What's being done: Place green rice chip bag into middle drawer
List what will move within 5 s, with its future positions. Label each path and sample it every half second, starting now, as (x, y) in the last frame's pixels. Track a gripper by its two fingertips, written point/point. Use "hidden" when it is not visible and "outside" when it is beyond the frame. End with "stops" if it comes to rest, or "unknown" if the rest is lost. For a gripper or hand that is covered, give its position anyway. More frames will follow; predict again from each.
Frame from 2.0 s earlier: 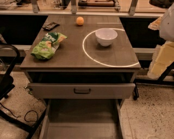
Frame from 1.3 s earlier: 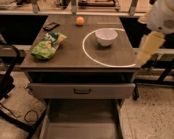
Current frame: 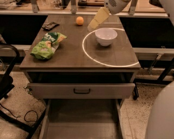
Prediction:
green rice chip bag: (48, 46) (48, 46) (48, 46) (48, 46) (48, 46) (48, 46) (48, 46) (47, 47) (43, 49) (42, 49) (42, 49)
robot gripper: (90, 29)/(90, 26) (86, 31)/(86, 28) (75, 36)/(75, 33) (64, 40)/(65, 36) (57, 42)/(58, 38) (50, 45)/(52, 39) (44, 49)/(47, 41) (41, 53)/(44, 44) (38, 57)/(42, 47) (37, 58)/(41, 49) (38, 58)/(40, 50)

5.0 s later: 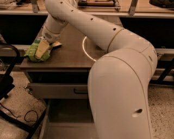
green rice chip bag: (42, 49) (42, 49) (45, 48) (51, 47) (60, 44) (64, 48) (66, 49) stops
robot gripper: (38, 58)/(40, 50) (38, 58)/(40, 51) (41, 56)/(43, 50) (50, 51)/(52, 46) (67, 42)/(68, 40) (72, 43)/(73, 42) (74, 44)/(75, 43) (71, 45)/(74, 42) (65, 47)/(73, 40) (59, 49)/(72, 38) (54, 53)/(71, 39)

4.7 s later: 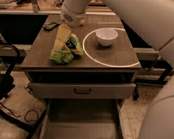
green rice chip bag: (66, 49) (67, 49) (68, 49) (69, 50) (70, 50) (70, 50) (70, 50) (70, 49) (72, 45) (74, 42) (79, 42)
robot gripper: (57, 50)/(71, 37) (53, 54)/(70, 40) (50, 58)/(70, 42) (54, 60)/(69, 48) (56, 61)/(68, 51) (56, 61)/(67, 52) (56, 60)/(67, 52) (56, 58)/(68, 50) (59, 52)/(70, 44) (63, 47)/(73, 39) (67, 46)/(78, 39)

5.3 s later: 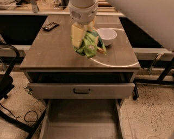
green rice chip bag: (89, 43) (105, 51) (124, 61) (133, 70) (133, 73) (131, 90) (121, 111) (111, 115) (101, 118) (94, 119) (91, 119)
robot gripper: (76, 47)/(87, 40) (92, 53)/(102, 46) (111, 61)/(119, 53) (122, 69)/(128, 61) (122, 72)/(128, 64) (121, 92)/(126, 83) (112, 114)/(117, 105) (104, 117)/(108, 109) (96, 120)/(100, 113) (89, 120)/(93, 113) (86, 120)/(91, 113)

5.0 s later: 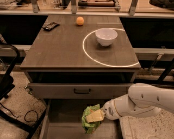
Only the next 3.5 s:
green rice chip bag: (91, 119) (87, 117) (83, 117) (80, 118) (78, 118) (78, 119) (79, 121) (77, 127)
robot gripper: (86, 120)/(91, 113) (82, 116)/(86, 111) (79, 116)/(82, 110) (76, 116)/(80, 111) (74, 117)/(78, 111) (74, 117)/(77, 111) (73, 116)/(76, 112) (68, 118)/(74, 113)

